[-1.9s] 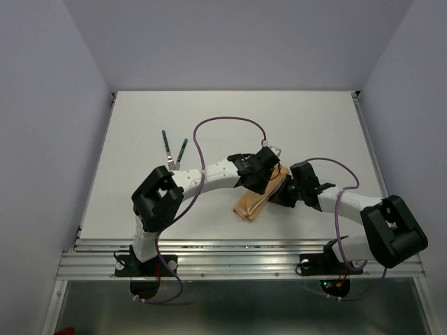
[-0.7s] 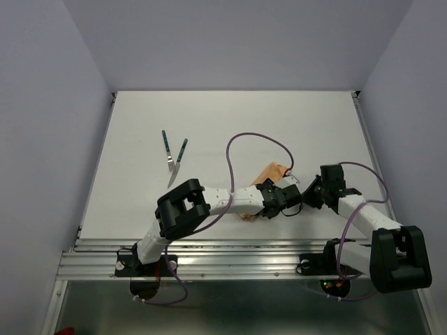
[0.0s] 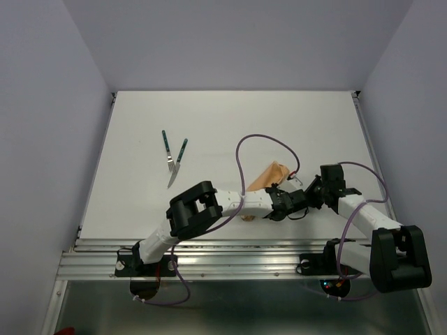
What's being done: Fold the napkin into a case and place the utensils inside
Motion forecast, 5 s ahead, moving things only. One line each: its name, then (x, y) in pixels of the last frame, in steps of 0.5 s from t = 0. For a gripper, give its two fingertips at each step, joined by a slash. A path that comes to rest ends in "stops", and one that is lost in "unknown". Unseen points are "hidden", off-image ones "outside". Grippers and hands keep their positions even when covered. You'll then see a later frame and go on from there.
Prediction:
tan cloth napkin: (264, 191) (265, 191) (281, 196) (281, 204) (278, 202) (274, 196) (273, 195) (272, 194) (272, 192) (271, 191) (270, 188)
robot's left gripper: (261, 200)/(262, 201) (267, 199)/(267, 199) (280, 195)/(280, 195) (277, 201)/(277, 201) (272, 200)/(272, 200) (259, 193)/(267, 193) (250, 179)/(251, 180) (258, 205)/(258, 205) (254, 203)/(254, 203) (247, 201)/(247, 201) (247, 199)/(247, 199)
robot's right gripper: (299, 198)/(300, 198) (302, 197)/(303, 198) (310, 180)/(311, 181) (313, 177)/(314, 178) (313, 178)/(314, 179) (308, 180)/(309, 181) (297, 179)/(297, 179) (290, 175)/(290, 175) (290, 171)/(290, 171) (292, 177)/(292, 177) (290, 173)/(290, 173)

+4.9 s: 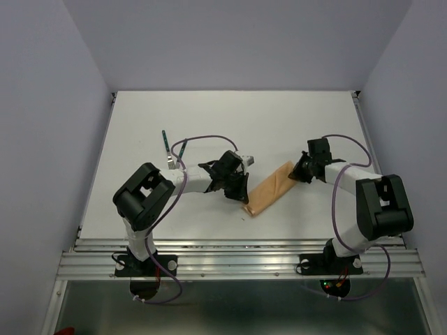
tan cloth napkin: (270, 190) (267, 176) (266, 173) (266, 173) (266, 173) (266, 173) (265, 174) (260, 178) (249, 185) stops
green-handled knife: (177, 163) (177, 163) (177, 163) (177, 163) (179, 163) (189, 167) (213, 180) (224, 182) (225, 192) (228, 197) (233, 199)
robot's left gripper: (248, 201)/(248, 201) (237, 171)/(240, 171) (198, 145)/(203, 145) (173, 149)/(188, 148) (177, 154)/(187, 154) (187, 154)/(188, 154) (222, 165)/(224, 165) (234, 169)/(235, 169) (233, 180)/(234, 180) (236, 191)/(237, 192) (239, 188)/(241, 189)
robot's right gripper: (290, 175)/(290, 175) (287, 155)/(288, 155) (291, 148)/(295, 150) (290, 166)/(294, 168) (289, 169)/(293, 171) (296, 169)/(300, 171) (298, 157)/(301, 159) (285, 152)/(288, 153) (264, 155)/(268, 156) (266, 152)/(270, 153) (265, 158)/(269, 159)

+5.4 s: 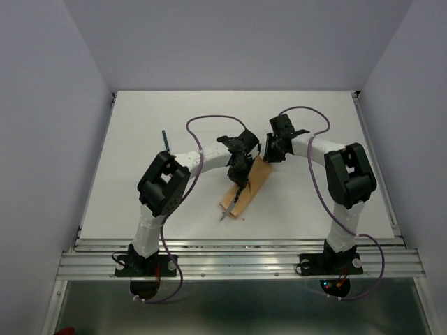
green-handled knife: (238, 194) (238, 189) (238, 190) (237, 191) (237, 191) (235, 192) (235, 191) (237, 186) (238, 183) stops
robot's left gripper: (243, 186)/(244, 186) (244, 180)/(245, 180) (238, 177)/(245, 180) (233, 186)/(242, 190) (229, 195)/(237, 199) (229, 198)/(235, 201) (229, 197)/(232, 199) (229, 192)/(233, 194) (232, 186)/(235, 189) (232, 185)/(235, 188) (229, 182)/(237, 190)

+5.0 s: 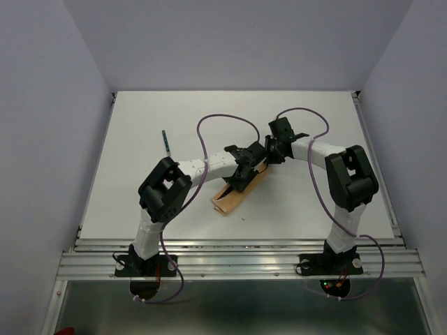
green-handled fork: (168, 151) (168, 151) (168, 151) (168, 151) (182, 158) (209, 183) (218, 205) (220, 208) (231, 198) (236, 194) (237, 195)
robot's left gripper: (228, 182)/(237, 189) (205, 154)/(219, 157) (162, 154)/(175, 151) (166, 148)/(172, 146) (188, 146)/(188, 146) (213, 175)/(213, 175) (226, 197)/(226, 197) (227, 203)/(228, 203) (240, 192)/(241, 193) (246, 187)/(247, 188) (241, 188)/(246, 193)
robot's right gripper: (264, 161)/(268, 162) (286, 153)/(295, 156) (288, 164)/(299, 169) (284, 166)/(295, 171) (278, 165)/(289, 170) (268, 159)/(278, 162) (264, 159)/(270, 160) stops

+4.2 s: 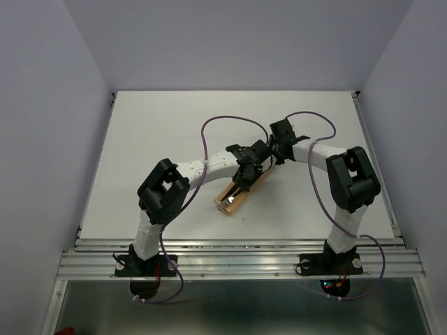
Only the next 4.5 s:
robot's left gripper: (244, 189)/(244, 190) (244, 185)/(249, 190) (239, 190)/(244, 195) (240, 195)/(241, 197) (243, 192)/(245, 194) (247, 189)/(249, 190) (245, 188)/(251, 191) (239, 182)/(245, 187) (218, 168)/(226, 171) (202, 141)/(211, 143)
robot's right gripper: (264, 159)/(269, 161) (265, 161)/(269, 162) (265, 161)/(269, 162) (265, 161)/(269, 162) (265, 161)/(269, 162) (265, 162)/(269, 163) (265, 162)/(269, 164) (274, 156)/(286, 162) (301, 133)/(321, 145) (326, 149)/(347, 165)

